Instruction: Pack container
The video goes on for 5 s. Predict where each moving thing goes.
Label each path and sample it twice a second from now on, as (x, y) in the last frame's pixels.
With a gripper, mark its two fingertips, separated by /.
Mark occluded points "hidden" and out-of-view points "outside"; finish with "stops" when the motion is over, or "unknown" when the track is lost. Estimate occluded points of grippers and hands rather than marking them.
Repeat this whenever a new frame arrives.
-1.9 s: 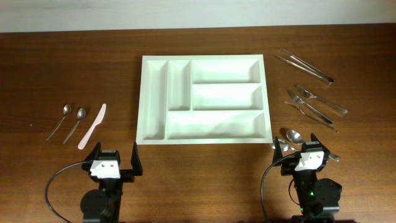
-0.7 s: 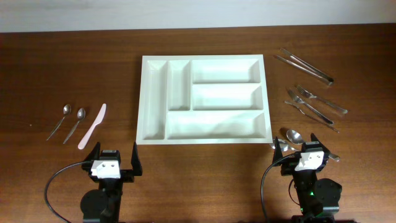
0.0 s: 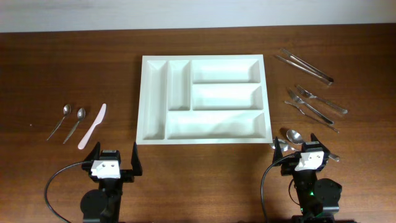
pale pink plastic knife: (93, 126) (93, 126) (93, 126) (93, 126) hidden hidden hidden (96, 127) (98, 125) (101, 125) (102, 130)
robot's left gripper: (100, 143)/(134, 142) (98, 142)/(132, 141) (76, 134)/(114, 130) (81, 111)/(117, 110) (94, 124)/(125, 124) (83, 120)/(112, 114) (84, 128)/(112, 122) (91, 125)/(111, 121) (99, 123)/(104, 122) (101, 121)/(102, 121) (94, 130)/(109, 126)

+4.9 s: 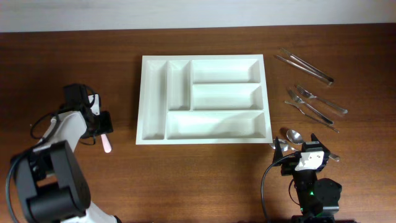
pale pink plastic knife: (102, 130) (102, 130) (102, 130) (104, 129) (100, 113) (144, 58) (177, 61) (182, 83) (182, 89) stops
robot's left gripper: (96, 130)/(110, 126) (101, 149)/(116, 144) (103, 148)/(115, 144) (107, 147)/(111, 145) (105, 139)/(110, 137) (143, 73)/(148, 73) (180, 86)/(185, 86) (170, 88)/(190, 88) (93, 64)/(129, 60) (61, 113)/(92, 100) (74, 132)/(99, 114)

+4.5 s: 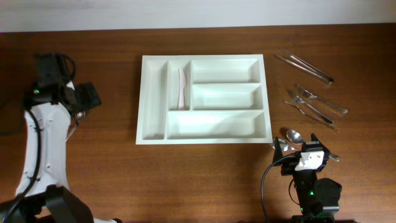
robot's left gripper: (61, 113)/(92, 100) (74, 132)/(99, 114) (74, 125)/(95, 109) (76, 120)/(93, 106) (79, 121)/(91, 110) (74, 124)/(90, 111) (69, 118)/(85, 105) (73, 119)/(86, 109) (77, 117)/(83, 112) (79, 112)/(79, 112) (82, 106)/(82, 106)

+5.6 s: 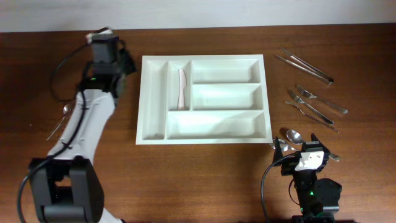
robot's left gripper: (126, 54)/(126, 54) (196, 46)/(196, 46) (231, 55)/(231, 55) (232, 59)/(232, 59) (229, 62)/(229, 63) (209, 42)/(224, 65) (117, 54)/(149, 63) (64, 87)/(96, 77) (54, 104)/(80, 85) (60, 113)/(83, 96) (57, 117)/(75, 102)

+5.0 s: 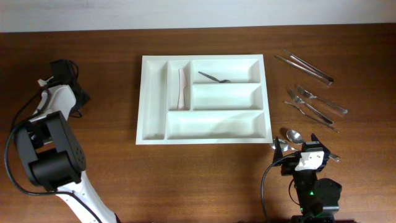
robot's left gripper: (57, 117)/(75, 102) (62, 116)/(72, 108) (64, 112)/(65, 111) (63, 112)/(64, 112) (89, 60)/(89, 60) (195, 23)/(195, 23) (232, 52)/(232, 52) (228, 57)/(228, 57) (195, 54)/(221, 66) (96, 63)/(129, 66) (95, 74)/(126, 83)

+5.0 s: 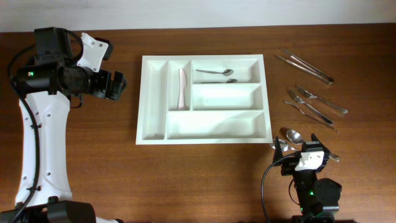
robot's right gripper: (277, 138)/(310, 135) (277, 138)/(310, 135) (277, 138)/(309, 135) (275, 134)/(288, 138) (279, 129)/(297, 142) (303, 64)/(331, 75) (325, 44)/(358, 48) (330, 61)/(360, 56) (323, 66)/(348, 57) (312, 75)/(335, 66) (303, 81)/(322, 72)

